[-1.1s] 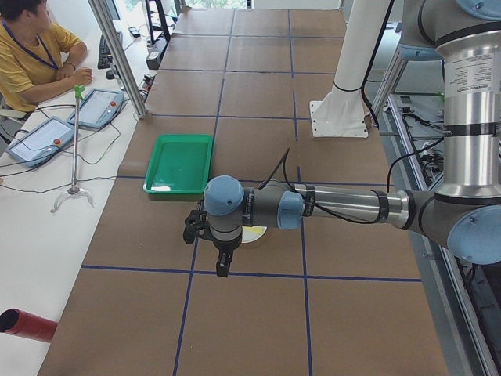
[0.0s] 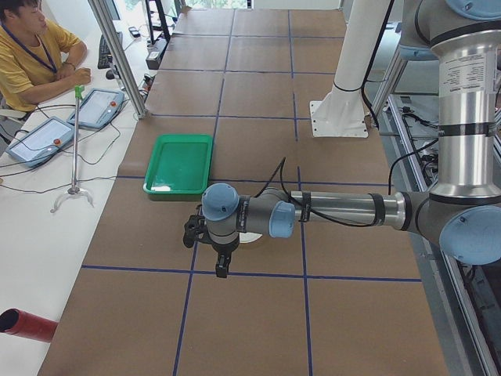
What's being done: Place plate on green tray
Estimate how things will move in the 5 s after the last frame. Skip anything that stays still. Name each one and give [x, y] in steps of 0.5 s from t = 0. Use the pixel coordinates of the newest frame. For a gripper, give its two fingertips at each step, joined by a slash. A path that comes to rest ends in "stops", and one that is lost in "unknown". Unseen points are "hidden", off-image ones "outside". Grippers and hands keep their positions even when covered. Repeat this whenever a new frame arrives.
white plate with yellow utensil: [244, 222] [244, 222] [244, 222] [244, 222] [243, 213] [241, 199] [215, 170] [197, 161] [184, 161] stops
black robot gripper: [222, 277]/[225, 252] [226, 268]/[229, 245] [231, 262]/[234, 240] [236, 255]/[238, 235] [236, 245]/[238, 227] [233, 231]/[235, 216] [205, 201]/[208, 187] [187, 188]/[189, 175] [174, 184]/[176, 172] [175, 183]/[177, 167] [175, 182]/[179, 163]

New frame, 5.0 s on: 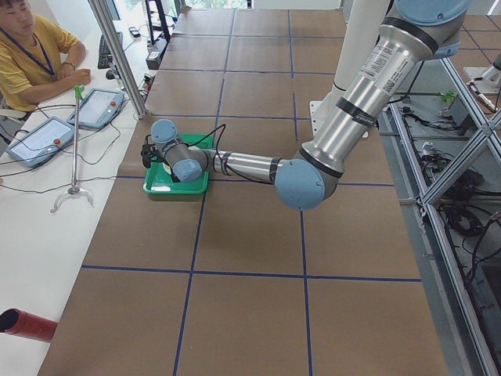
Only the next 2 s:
black robot gripper: [175, 182]/[179, 163] [187, 215]/[190, 194] [198, 249]/[202, 225] [207, 272]/[211, 247] [211, 282]/[215, 256]

